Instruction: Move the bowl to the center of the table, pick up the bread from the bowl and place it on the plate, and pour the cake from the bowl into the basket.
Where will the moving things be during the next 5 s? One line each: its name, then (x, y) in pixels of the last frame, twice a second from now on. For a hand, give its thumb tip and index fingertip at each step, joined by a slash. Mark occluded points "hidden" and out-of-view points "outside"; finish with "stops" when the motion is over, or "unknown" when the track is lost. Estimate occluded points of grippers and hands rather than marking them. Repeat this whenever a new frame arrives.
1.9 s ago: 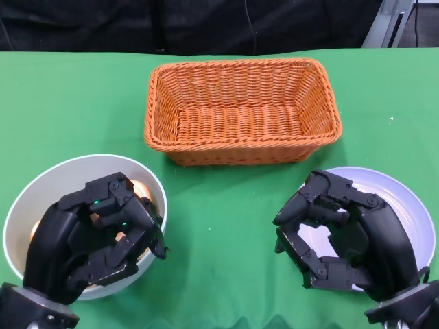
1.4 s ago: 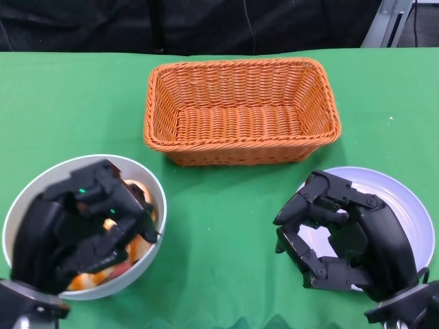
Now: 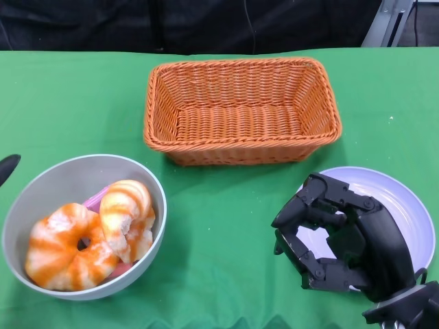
grey bowl: (85, 227) (85, 227) (85, 227) (85, 227) (88, 227) (101, 228) (125, 231) (153, 236) (173, 239) (193, 243) (203, 245)
whole ring-shaped bread: (72, 247) (72, 247) (72, 247) (72, 247) (75, 247) (88, 249) (111, 253) (140, 258) (164, 262) (187, 267) (200, 269)
torn orange-striped bread: (127, 220) (127, 220) (127, 220) (127, 220) (130, 220) (143, 222) (165, 224) (190, 226) (208, 226) (226, 226) (235, 226)
pink cake slice: (100, 206) (100, 206) (100, 206) (100, 206) (103, 206) (115, 205) (135, 206) (159, 209) (176, 211) (192, 213) (199, 214)
coral red cake slice: (116, 264) (116, 264) (116, 264) (116, 264) (119, 264) (131, 265) (153, 267) (180, 269) (203, 269) (225, 269) (236, 269)
left black robot hand: (20, 156)/(0, 103) (19, 172)/(0, 113) (38, 188)/(8, 123) (56, 200)/(30, 136) (63, 207)/(37, 147) (79, 208)/(56, 151) (101, 210)/(78, 155) (126, 214)/(102, 161) (144, 224)/(119, 172) (163, 234)/(136, 182) (170, 243)/(148, 190)

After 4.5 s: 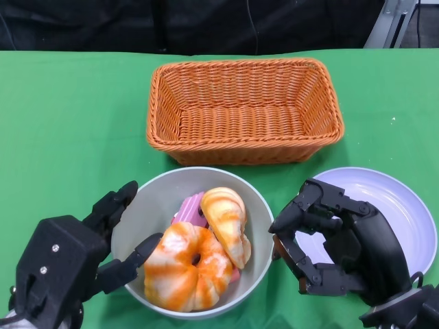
grey bowl: (193, 243) (203, 245) (215, 246) (230, 249) stops
whole ring-shaped bread: (187, 267) (200, 269) (213, 271) (227, 274) (224, 273) stops
torn orange-striped bread: (226, 226) (235, 226) (245, 227) (259, 229) stops
pink cake slice: (192, 213) (199, 214) (208, 216) (220, 217) stops
yellow cake slice: hidden (176, 254) (183, 256) (195, 258) stops
coral red cake slice: (225, 269) (236, 269) (247, 269) (259, 271) (257, 271) (257, 271) (257, 271) hidden hidden hidden hidden
left black robot hand: (163, 234)/(136, 182) (170, 243)/(148, 190) (178, 249)/(159, 195) (180, 248)/(165, 191) (167, 235)/(150, 174) (151, 213)/(151, 175) (148, 206)/(157, 184) (155, 209)/(165, 191) (161, 211)/(171, 194) (165, 211)/(175, 195) (169, 212)/(179, 198)
right black robot hand: (274, 236)/(269, 231) (276, 234)/(270, 229) (277, 230)/(272, 224) (277, 230)/(271, 225) (276, 231)/(270, 225) (279, 228)/(270, 221) (273, 246)/(256, 215) (268, 264)/(245, 209) (267, 271)/(242, 205) (266, 271)/(238, 210) (262, 273)/(232, 215)

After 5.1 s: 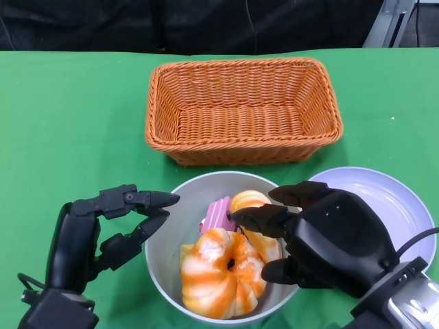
whole ring-shaped bread: (224, 273) (224, 273) (224, 270) (225, 264) (222, 266) (220, 272) stops
torn orange-striped bread: (256, 229) (256, 227) (255, 224) (255, 223) (252, 223) (250, 226) (251, 222) (252, 213) (254, 218) (253, 228) (252, 227)
right black robot hand: (261, 273)/(230, 216) (261, 271)/(232, 218) (258, 268)/(227, 211) (258, 269)/(225, 211) (251, 262)/(220, 214) (246, 255)/(218, 222) (245, 247)/(221, 223) (245, 231)/(227, 220) (244, 230)/(225, 215) (245, 238)/(221, 206) (245, 248)/(224, 198)

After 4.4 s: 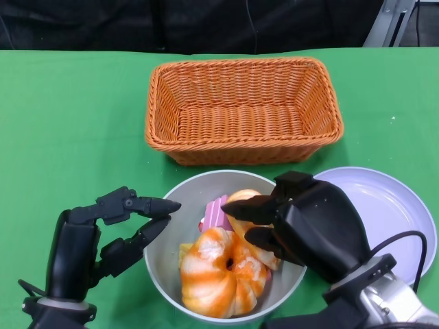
right black robot hand: (245, 236)/(221, 208) (245, 246)/(223, 200) (244, 257)/(225, 192) (244, 265)/(227, 186) (243, 267)/(226, 188) (243, 268)/(225, 192) (242, 266)/(226, 192) (241, 263)/(225, 189) (238, 263)/(223, 190) (236, 262)/(220, 193) (236, 258)/(219, 197)

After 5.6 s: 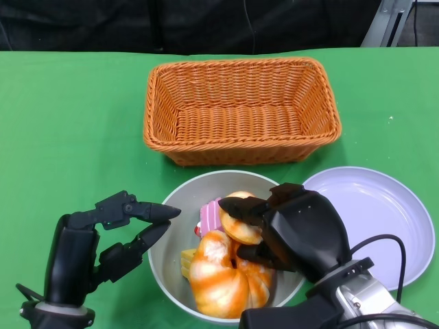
torn orange-striped bread: (250, 220) (250, 219) (257, 215) (269, 208) (281, 201) (319, 204) (375, 213) (405, 219) (396, 222) (388, 226) (379, 217)
left black robot hand: (171, 222)/(181, 211) (171, 222)/(181, 211) (170, 221)/(181, 210) (169, 220)/(180, 209) (168, 218)/(179, 208) (168, 214)/(179, 203) (168, 207)/(178, 197) (168, 203)/(177, 192) stops
right black robot hand: (237, 252)/(218, 202) (240, 250)/(218, 204) (250, 245)/(227, 204) (265, 238)/(244, 200) (281, 230)/(260, 197) (319, 232)/(299, 199) (372, 239)/(352, 205) (399, 245)/(380, 211) (389, 253)/(370, 214) (379, 260)/(360, 218) (366, 266)/(352, 212)

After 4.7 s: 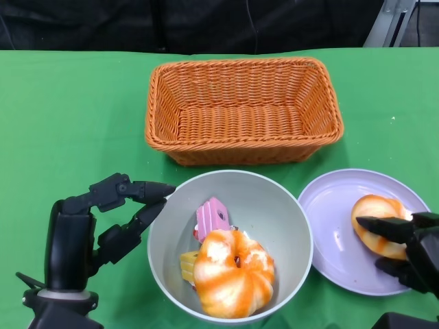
torn orange-striped bread: (384, 227) (376, 211) (371, 211) (369, 223) (366, 220) (364, 220) (361, 240) (361, 245) stops
right black robot hand: (375, 263)/(356, 219) (359, 268)/(349, 208) (352, 271)/(345, 209) (352, 272)/(343, 219) (350, 273)/(340, 221) (348, 273)/(339, 214) (357, 251)/(342, 225) (363, 244)/(342, 235) (335, 247)/(322, 212) (308, 257)/(293, 205) (294, 264)/(273, 211)

